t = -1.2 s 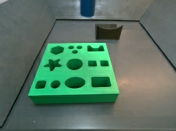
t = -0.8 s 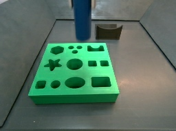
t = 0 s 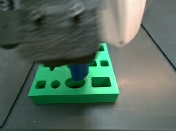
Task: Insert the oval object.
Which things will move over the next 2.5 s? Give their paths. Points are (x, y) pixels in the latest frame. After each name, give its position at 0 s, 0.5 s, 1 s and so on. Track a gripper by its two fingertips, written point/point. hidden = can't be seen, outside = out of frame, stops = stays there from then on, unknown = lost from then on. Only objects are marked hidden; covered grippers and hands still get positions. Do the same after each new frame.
blue oval peg: (79, 58) (77, 58) (76, 61) (74, 67) (74, 73) (75, 76)
robot gripper: (87, 45)/(68, 42) (82, 49)/(71, 40) (78, 54)/(73, 41) (73, 61)/(74, 49) (72, 71)/(74, 58) (72, 77)/(75, 63)

